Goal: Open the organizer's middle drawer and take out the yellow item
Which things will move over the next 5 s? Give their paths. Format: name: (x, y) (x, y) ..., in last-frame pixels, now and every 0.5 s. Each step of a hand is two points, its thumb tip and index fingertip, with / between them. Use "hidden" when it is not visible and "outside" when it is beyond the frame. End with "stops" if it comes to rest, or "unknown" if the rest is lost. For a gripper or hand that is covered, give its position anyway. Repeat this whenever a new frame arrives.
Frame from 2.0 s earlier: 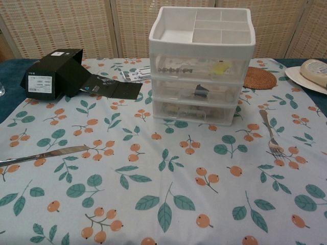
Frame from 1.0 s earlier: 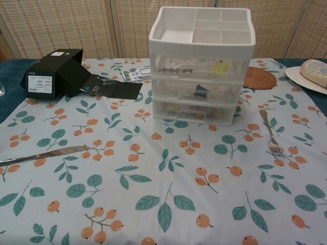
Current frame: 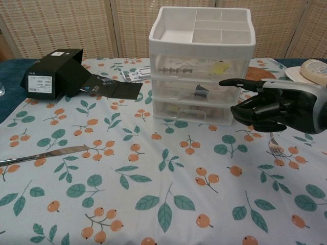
yellow wrapped candy: (221, 67) (221, 67) (221, 67) (220, 67) (220, 68) (216, 79) (217, 82) (217, 82) (217, 82) (217, 82) (215, 87)
clear plastic drawer: (199, 64) (199, 64) (199, 64) (198, 64) (197, 64) (195, 72) (195, 76) (195, 76) (195, 76) (195, 76) (193, 80)
string of silver beads: (175, 70) (175, 70) (175, 70) (174, 70) (173, 70) (168, 79) (168, 83) (168, 83) (168, 83) (168, 83) (165, 87)
black and silver robot hand: (232, 108)/(220, 83) (208, 96)/(203, 76) (190, 91)/(185, 73) (187, 90)/(181, 74) (186, 91)/(178, 76) (183, 103)/(172, 85) (189, 113)/(178, 91) (206, 128)/(189, 97) (245, 85)/(218, 54) (251, 91)/(226, 67) (244, 96)/(218, 82)

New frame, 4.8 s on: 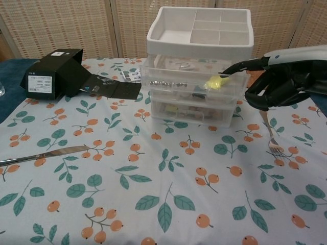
yellow wrapped candy: (217, 82) (212, 95) (215, 99) (215, 101) (215, 101) (215, 101) (213, 101) (201, 98) (190, 96) (183, 95) (178, 95)
clear plastic drawer: (195, 76) (190, 86) (190, 89) (190, 93) stops
string of silver beads: (168, 83) (160, 93) (160, 97) (160, 102) stops
black and silver robot hand: (247, 93)/(221, 76) (240, 101)/(213, 91) (248, 102)/(218, 92) (269, 66)/(227, 51) (259, 57)/(219, 56) (259, 71)/(228, 83) (252, 86)/(227, 99) (236, 89)/(213, 100) (224, 88)/(200, 97) (216, 86)/(191, 92) (205, 80)/(179, 83)

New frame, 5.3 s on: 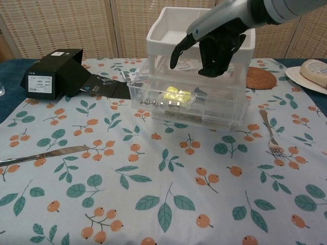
yellow wrapped candy: (178, 95) (178, 95) (178, 95) (178, 96) (178, 97) (177, 95) (185, 69) (269, 59) (293, 106) (265, 138) (217, 150)
black and silver robot hand: (199, 72)/(172, 68) (201, 96)/(164, 72) (197, 102)/(163, 81) (191, 103)/(166, 88) (190, 104)/(169, 92) (186, 101)/(168, 89) (196, 78)/(175, 60) (281, 70)/(256, 49) (304, 118)/(281, 96) (280, 146)/(260, 122) (266, 143)/(240, 108)

